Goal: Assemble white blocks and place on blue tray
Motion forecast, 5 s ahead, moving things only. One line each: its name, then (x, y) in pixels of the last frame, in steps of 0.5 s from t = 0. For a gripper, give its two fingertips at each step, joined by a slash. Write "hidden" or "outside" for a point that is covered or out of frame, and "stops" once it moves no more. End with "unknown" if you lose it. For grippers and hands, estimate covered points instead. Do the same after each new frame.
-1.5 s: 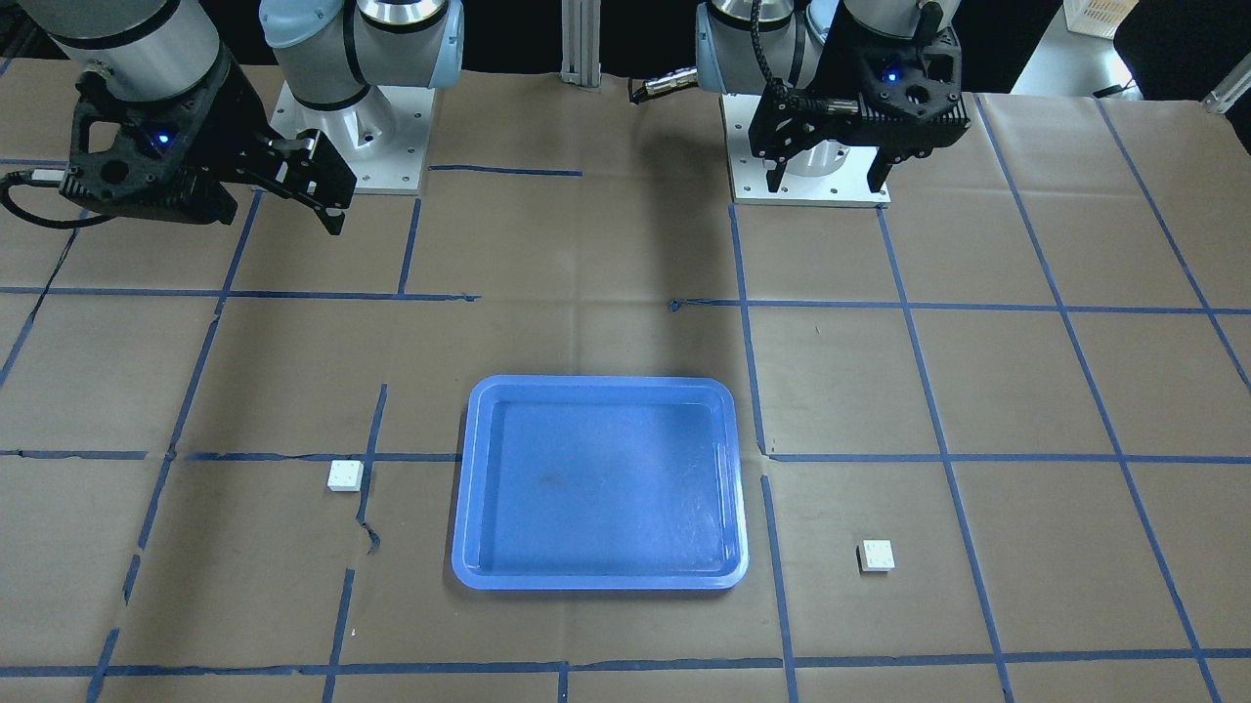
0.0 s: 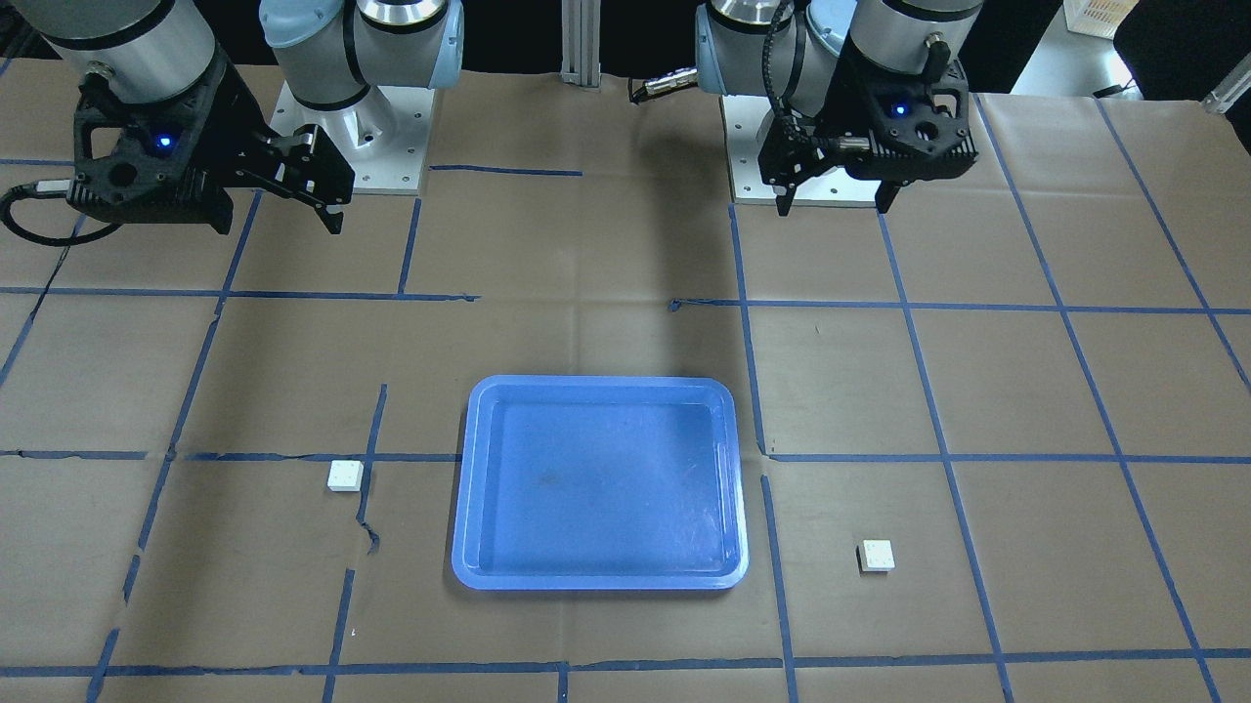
white block: (876, 557) (876, 557) (876, 557) (876, 557) (878, 557) (879, 557) (848, 548) (797, 534) (730, 506) (663, 477) (610, 455)
robot's left gripper: (871, 216)/(784, 216) (938, 328)/(857, 333) (943, 465)/(867, 469) (923, 550)/(851, 553) (911, 568)/(842, 568) (891, 574)/(849, 573) (883, 574)/(855, 571) (811, 552)/(782, 542) (667, 512)/(648, 491) (610, 483)/(603, 459) (595, 483)/(590, 458)
robot's right gripper: (335, 227)/(233, 227) (322, 220)/(222, 262) (285, 240)/(221, 319) (199, 274)/(163, 362) (226, 313)/(200, 396) (291, 369)/(272, 447) (313, 413)/(300, 483) (331, 422)/(323, 490) (341, 426)/(334, 494) (342, 446)/(337, 496) (343, 462)/(340, 488)

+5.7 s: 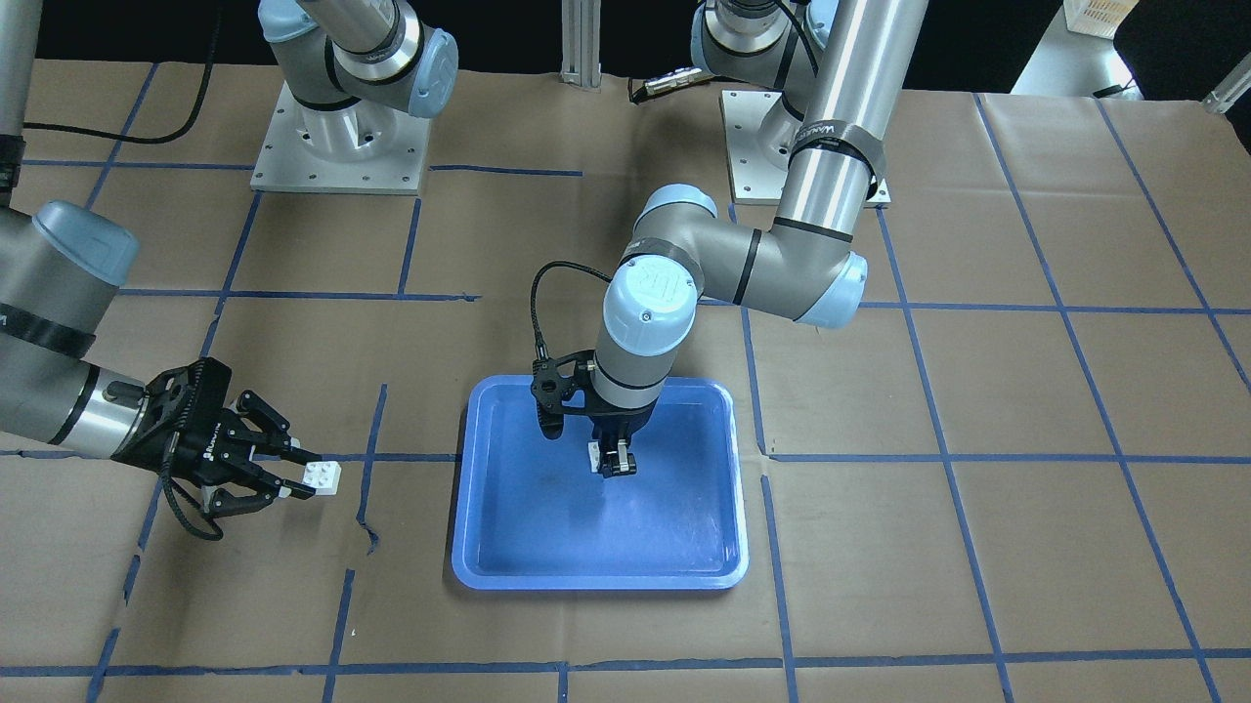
white block: (323, 476) (345, 458) (381, 447) (450, 451) (487, 457) (523, 464) (559, 470) (570, 463) (577, 457) stops
robot's left gripper: (590, 484)/(584, 455) (595, 497)/(584, 439) (605, 490)/(591, 421) (675, 437)/(648, 364) (826, 338)/(760, 278) (894, 261)/(800, 232) (906, 233)/(810, 216) (916, 221)/(819, 213) stops
robot's right gripper: (318, 463)/(312, 491) (316, 440)/(310, 468) (384, 433)/(380, 462) (447, 438)/(443, 467) (491, 439)/(487, 467) (550, 451)/(545, 477) (559, 459)/(555, 484) (567, 449)/(563, 474) (575, 443)/(572, 467) stops

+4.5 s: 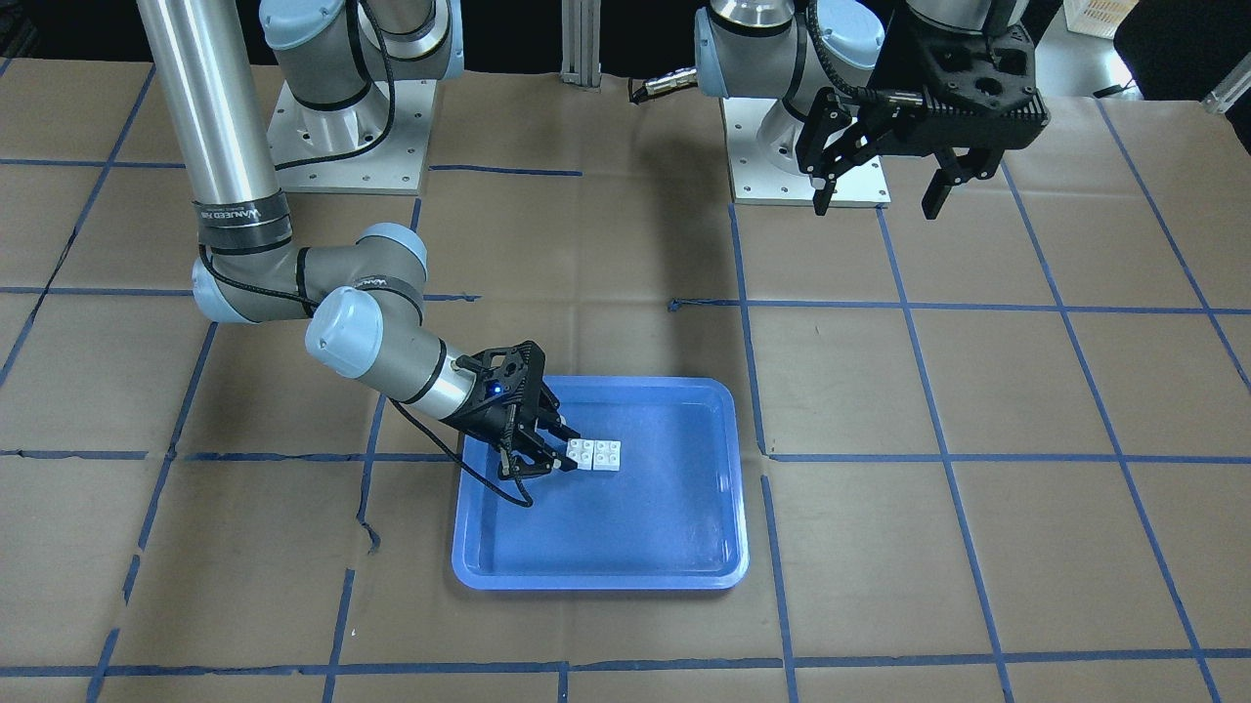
robot's right gripper: (576, 443)/(573, 467) (577, 444)/(574, 467) (577, 444)/(574, 468) (578, 439)/(573, 472) (578, 438)/(574, 473) (578, 442)/(574, 477) (578, 441)/(574, 478) (578, 437)/(572, 480) (575, 432)/(566, 487) (556, 423)/(535, 495) (483, 395)/(443, 472)

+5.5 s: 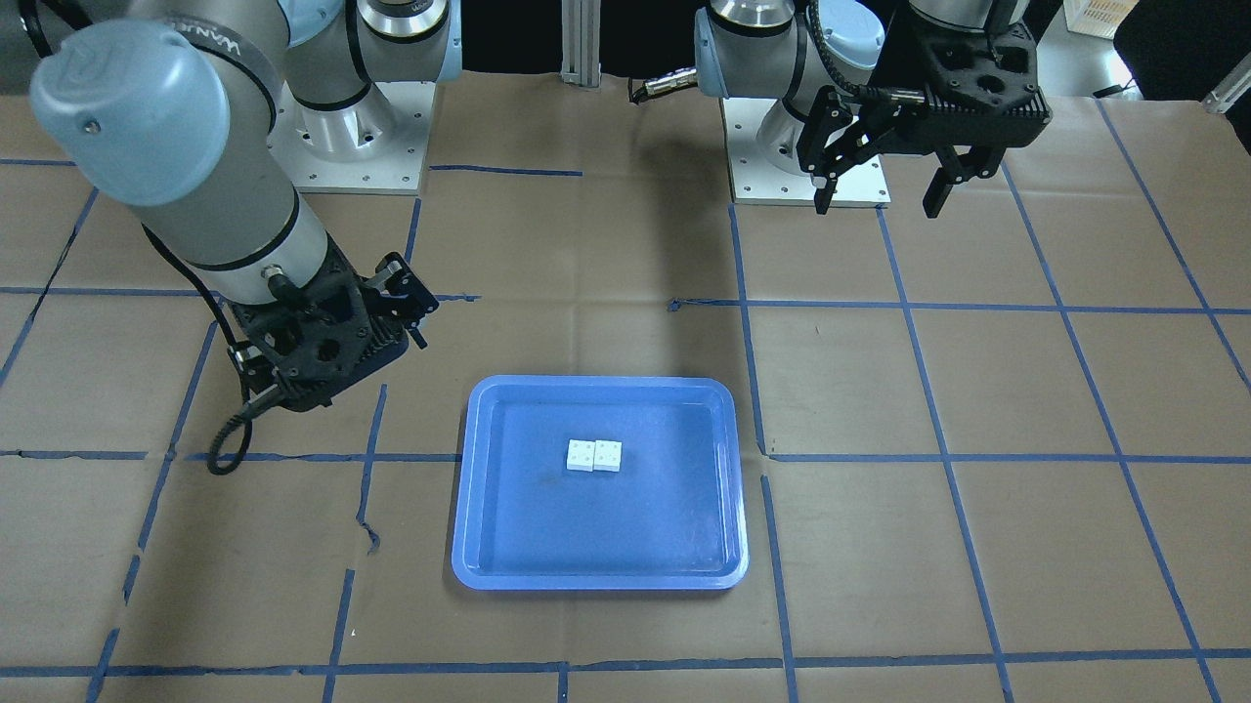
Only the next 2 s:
robot's right gripper: (414, 341)/(326, 391) (356, 290)/(250, 300) (340, 246)/(232, 242) (338, 223)/(234, 218) (313, 229)/(206, 219)

